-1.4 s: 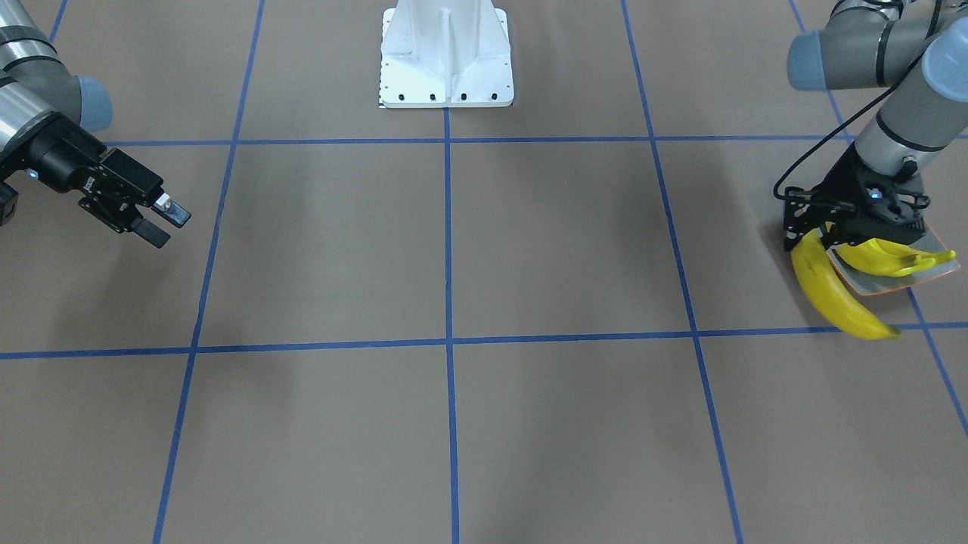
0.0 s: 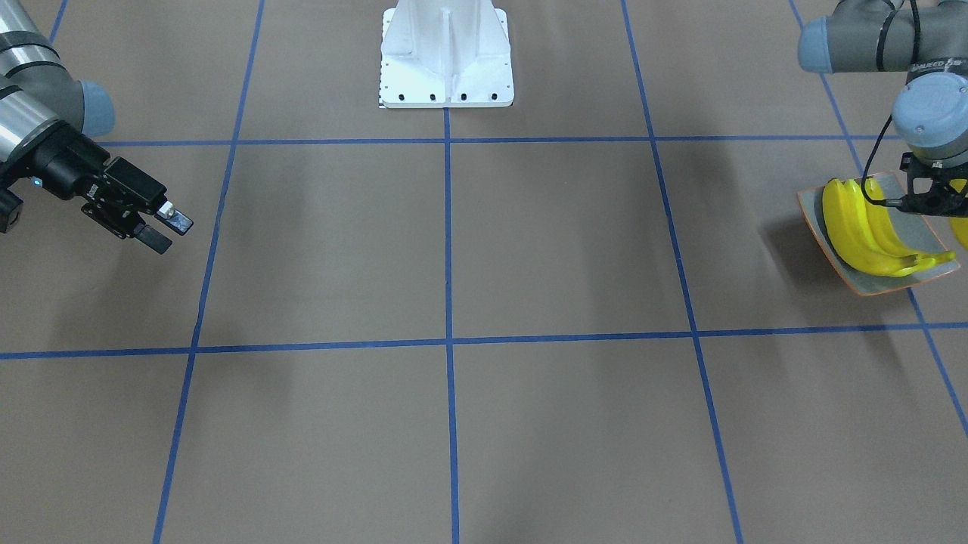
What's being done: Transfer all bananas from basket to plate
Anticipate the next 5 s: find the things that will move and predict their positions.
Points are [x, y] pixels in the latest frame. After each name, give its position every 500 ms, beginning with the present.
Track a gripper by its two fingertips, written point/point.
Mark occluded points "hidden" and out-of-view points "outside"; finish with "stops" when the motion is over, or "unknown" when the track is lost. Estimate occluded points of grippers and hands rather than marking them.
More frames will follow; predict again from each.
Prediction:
yellow banana: [963, 228] [952, 231] [940, 234] [922, 233] [908, 229] stops
robot's left gripper: outside/[953, 178] [960, 187]/[934, 185] [950, 188]/[925, 186] [942, 189]/[918, 186] [940, 196]/[884, 188] [928, 204]/[865, 193] [921, 212]/[852, 202] [933, 226]/[864, 219] outside/[905, 245] outside/[923, 253] outside/[922, 248]
robot's right gripper: [189, 231]/[170, 249] [189, 232]/[170, 250] [189, 232]/[170, 250] [190, 231]/[170, 249] [178, 231]/[158, 250] [110, 252]/[84, 269] [17, 265]/outside outside outside outside outside

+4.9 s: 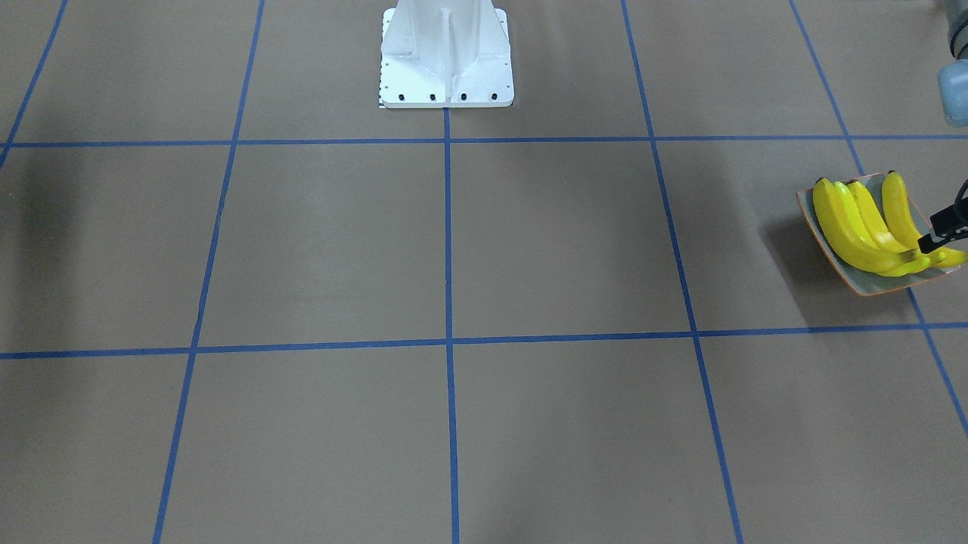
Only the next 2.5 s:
robot's left gripper: outside/[922, 248] outside/[921, 246] outside/[920, 242] outside/[920, 242] outside/[918, 232] outside/[917, 226]

